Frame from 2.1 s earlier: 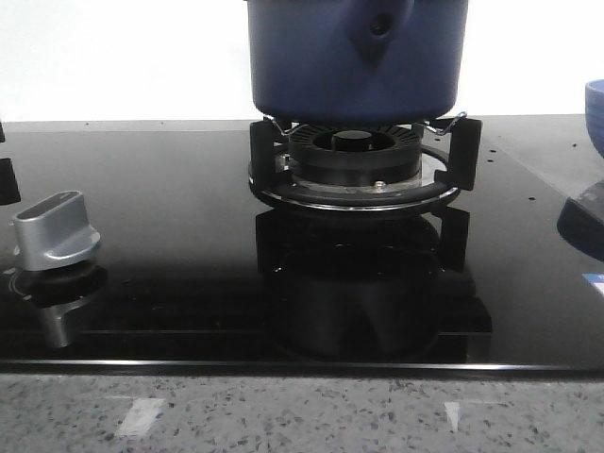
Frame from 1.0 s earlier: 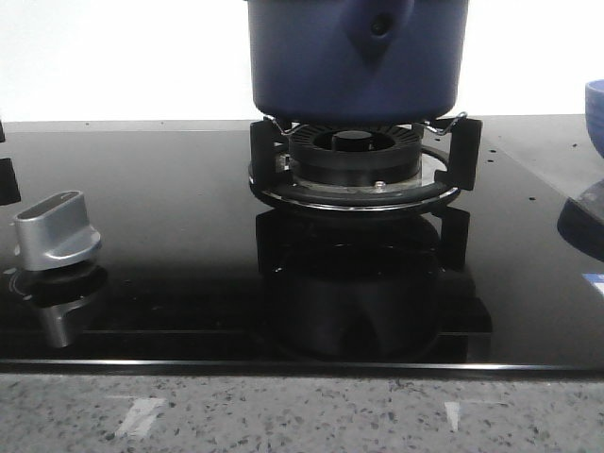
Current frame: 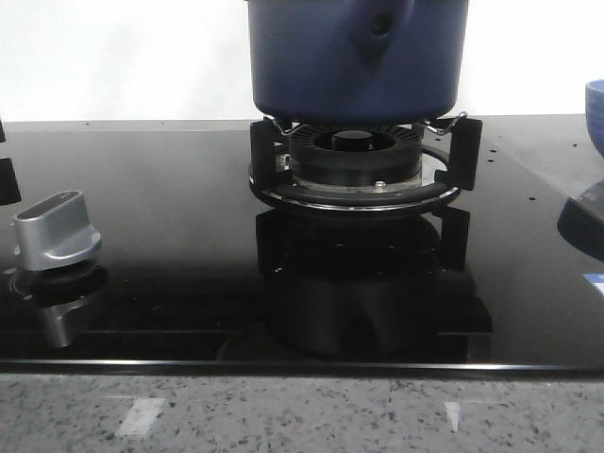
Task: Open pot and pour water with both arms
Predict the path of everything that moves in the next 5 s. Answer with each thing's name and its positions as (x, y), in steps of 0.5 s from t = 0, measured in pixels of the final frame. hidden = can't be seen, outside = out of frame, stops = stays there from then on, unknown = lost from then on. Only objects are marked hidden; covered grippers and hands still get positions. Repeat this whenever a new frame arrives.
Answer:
light blue bowl: (595, 117) (595, 117) (595, 117) (593, 88) hidden hidden hidden hidden hidden hidden hidden

